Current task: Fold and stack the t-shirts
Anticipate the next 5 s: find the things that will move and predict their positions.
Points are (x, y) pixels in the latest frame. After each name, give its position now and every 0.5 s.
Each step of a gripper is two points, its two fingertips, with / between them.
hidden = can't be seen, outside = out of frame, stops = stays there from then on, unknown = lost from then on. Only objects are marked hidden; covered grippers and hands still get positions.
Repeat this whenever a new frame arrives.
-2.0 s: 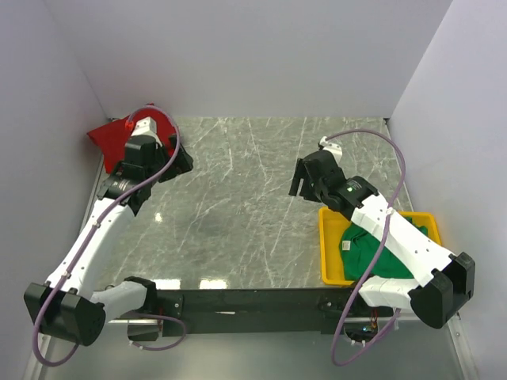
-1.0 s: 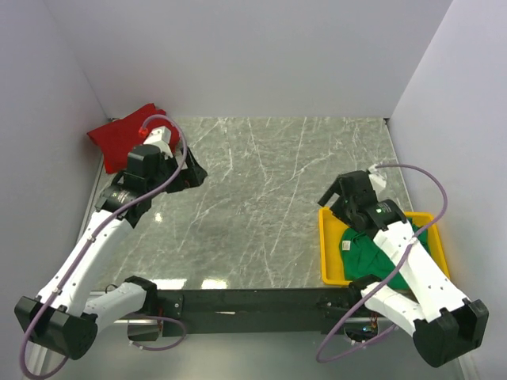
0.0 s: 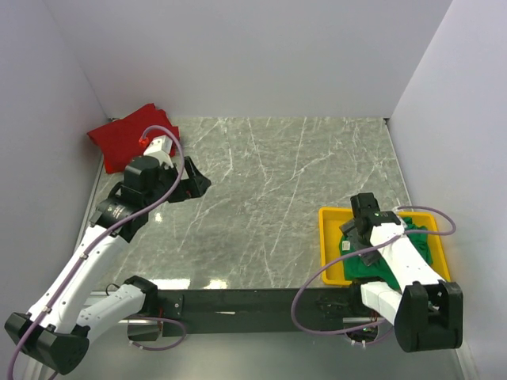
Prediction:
green t-shirt: (386, 252) (389, 253) (379, 229) (338, 162) (281, 130) (265, 169) (266, 169) (269, 169) (285, 166) stops
robot's left gripper: (185, 186)/(209, 181) (184, 186)/(210, 182) (187, 187)/(212, 182) (187, 178)/(212, 172) (170, 168)/(195, 158) (182, 168)/(206, 157) (194, 156)/(214, 145) (202, 157)/(219, 148) (212, 163)/(224, 158) (223, 164)/(233, 159) (226, 160)/(232, 158)
robot's right gripper: (349, 238)/(364, 260) (355, 247)/(355, 247) (382, 190)/(382, 190) (348, 92)/(348, 92) (291, 81)/(302, 90) (292, 163)/(311, 170) (263, 166)/(279, 167) (289, 185)/(306, 187) (301, 181)/(318, 185) stops

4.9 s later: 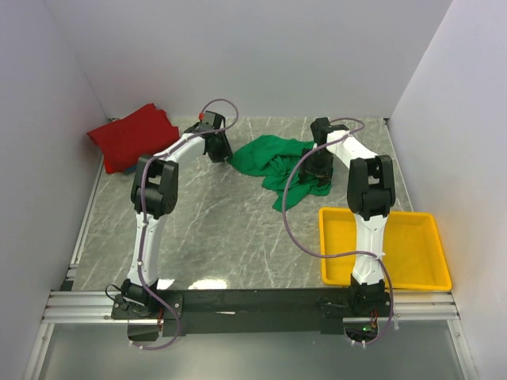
green t-shirt: (285, 166) (285, 166) (278, 169) (278, 170) (277, 174) (276, 175) (276, 175) (276, 175) (278, 180) stops
robot's left gripper: (225, 161)/(232, 158) (234, 158)/(234, 158) (207, 152)/(207, 152) (222, 177)/(222, 177) (224, 203)/(224, 203) (222, 202)/(222, 202) (221, 198)/(221, 198) (218, 201)/(218, 201) (219, 203)/(219, 203) stops
robot's right gripper: (301, 184)/(317, 187) (301, 184)/(316, 187) (304, 178)/(319, 181) (274, 138)/(290, 140) (247, 162)/(260, 163) (235, 173)/(248, 173) (231, 181)/(243, 180) (237, 179)/(243, 178) (248, 184)/(254, 185) (241, 173)/(249, 174) (242, 169)/(242, 169)

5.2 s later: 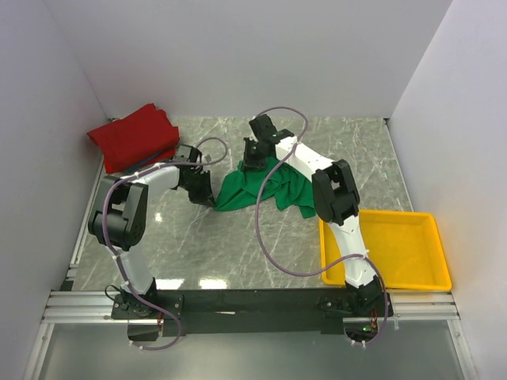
green t-shirt: (275, 181) (268, 172) (244, 146) (245, 150) (247, 154) (240, 143) (227, 112) (250, 136) (239, 181) (246, 190) (247, 192)
robot's left gripper: (215, 205)/(215, 205) (195, 171)/(195, 171) (145, 112)/(145, 112) (109, 48)/(109, 48) (135, 34)/(135, 34) (155, 58)/(155, 58) (119, 47)/(119, 47) (90, 34)/(90, 34) (140, 51)/(140, 51) (182, 116)/(201, 107) (185, 136)/(203, 127)
robot's right gripper: (242, 170)/(242, 170) (286, 129)/(286, 129) (353, 86)/(353, 86) (420, 60)/(420, 60) (389, 33)/(389, 33) (332, 48)/(332, 48) (320, 45)/(320, 45) (390, 27)/(390, 27) (359, 43)/(359, 43) (301, 95)/(316, 104) (296, 134)/(315, 144)

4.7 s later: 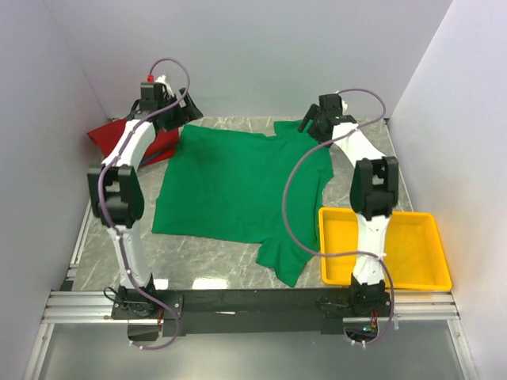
green t-shirt: (247, 192) (247, 192) (247, 191) (247, 185) (247, 179) stops
robot's left gripper: (183, 124)/(202, 115) (187, 155)/(206, 146) (194, 171)/(210, 161) (196, 160)/(210, 148) (198, 149)/(212, 138) (186, 154)/(204, 144) (142, 193)/(156, 182) (144, 203)/(155, 194) (147, 201)/(153, 196) (158, 198)/(158, 198) (161, 204)/(161, 204)
robot's right gripper: (300, 131)/(318, 141) (287, 154)/(305, 163) (285, 167)/(302, 177) (288, 160)/(304, 172) (287, 150)/(302, 161) (286, 144)/(301, 155) (277, 145)/(294, 154) (276, 149)/(293, 159) (278, 153)/(296, 162) (263, 174)/(283, 179) (274, 228)/(292, 231)

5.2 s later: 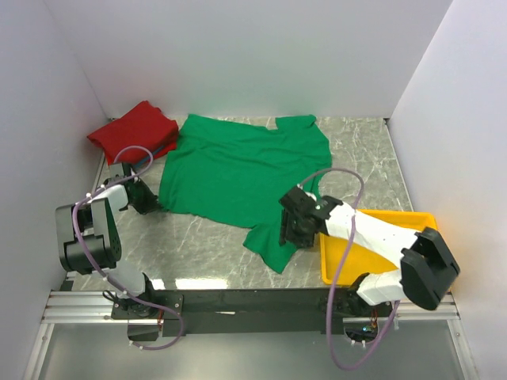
green t-shirt: (248, 180) (248, 180) (248, 180) (246, 184) (240, 190) (239, 187) (240, 184) (240, 180) (240, 175) (240, 170) (240, 168)
robot's left gripper: (162, 206)/(162, 206) (160, 205)/(160, 205) (159, 202)/(159, 202) (151, 204)/(151, 204) (138, 211)/(138, 211) (143, 207)/(143, 207) (147, 192)/(147, 192) (149, 192)/(149, 192) (154, 177)/(154, 177) (157, 168)/(157, 168) (156, 164)/(156, 164)
robot's right gripper: (281, 244)/(296, 246) (274, 264)/(287, 266) (275, 271)/(284, 272) (282, 281)/(282, 281) (279, 283)/(279, 283) (279, 251)/(279, 251) (281, 224)/(281, 224) (280, 219)/(280, 219) (287, 192)/(287, 192) (296, 179)/(296, 179) (299, 166)/(299, 166)

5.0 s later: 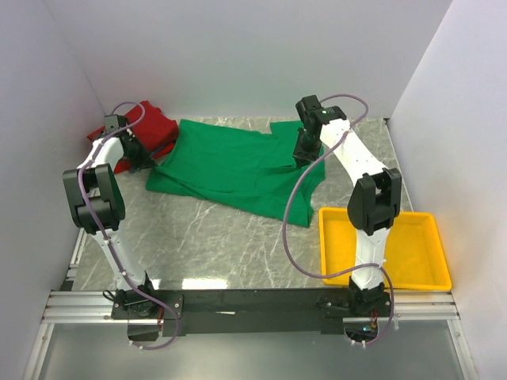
robot's left gripper: (156, 165)/(156, 165) (157, 164)/(157, 164) (149, 170)/(165, 157) (145, 186)/(159, 174) (146, 191)/(157, 181) (150, 189)/(150, 189) (139, 186)/(139, 186) (147, 189)/(150, 186) (146, 188)/(153, 181) stops
robot's right gripper: (299, 167)/(299, 167) (302, 163)/(302, 163) (293, 162)/(306, 166) (295, 179)/(308, 183) (295, 182)/(308, 187) (293, 181)/(306, 186) (289, 208)/(302, 210) (290, 212)/(302, 215) (289, 212)/(302, 215) stops

